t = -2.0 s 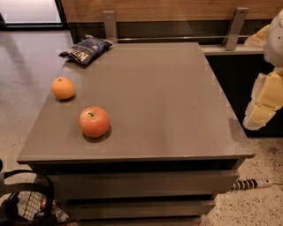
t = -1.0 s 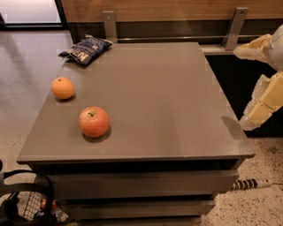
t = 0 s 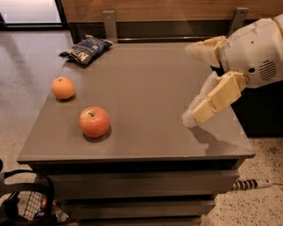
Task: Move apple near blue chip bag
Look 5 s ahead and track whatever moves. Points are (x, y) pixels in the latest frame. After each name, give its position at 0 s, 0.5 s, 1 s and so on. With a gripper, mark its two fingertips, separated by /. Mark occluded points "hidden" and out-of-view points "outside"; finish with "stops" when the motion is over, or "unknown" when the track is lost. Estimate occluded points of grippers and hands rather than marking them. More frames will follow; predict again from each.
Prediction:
robot gripper: (186, 123)/(186, 49) (171, 123)/(176, 53) (156, 124)/(166, 58) (136, 131)/(148, 71) (120, 139)/(132, 82) (110, 140)/(122, 80) (98, 143)/(109, 81) (88, 143)/(97, 88) (84, 137)/(90, 98) (81, 132)/(86, 105) (81, 132)/(86, 105)

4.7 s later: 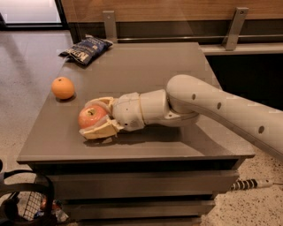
red apple: (94, 121) (94, 121) (94, 121) (94, 121) (99, 111) (110, 92) (125, 67) (132, 53) (134, 45) (132, 40) (130, 34)
robot gripper: (81, 132)/(86, 105) (81, 132)/(86, 105) (80, 132)/(86, 105) (81, 132)/(86, 105) (87, 122)/(92, 96) (97, 104)/(102, 77) (110, 76)/(117, 53) (117, 59)/(125, 39) (118, 48)/(127, 32) (117, 42)/(125, 28) (117, 36)/(125, 24)

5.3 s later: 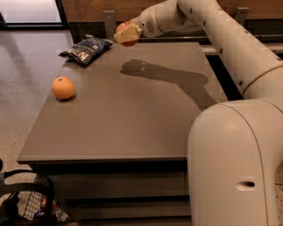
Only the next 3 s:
red apple: (128, 34) (122, 39) (117, 46) (112, 52) (109, 56) (108, 56) (107, 57)
robot gripper: (115, 36)/(123, 24) (110, 41)/(118, 30) (104, 47)/(112, 36) (100, 53)/(107, 42) (96, 57)/(105, 46) (96, 58)/(104, 47) (94, 58)/(103, 47)

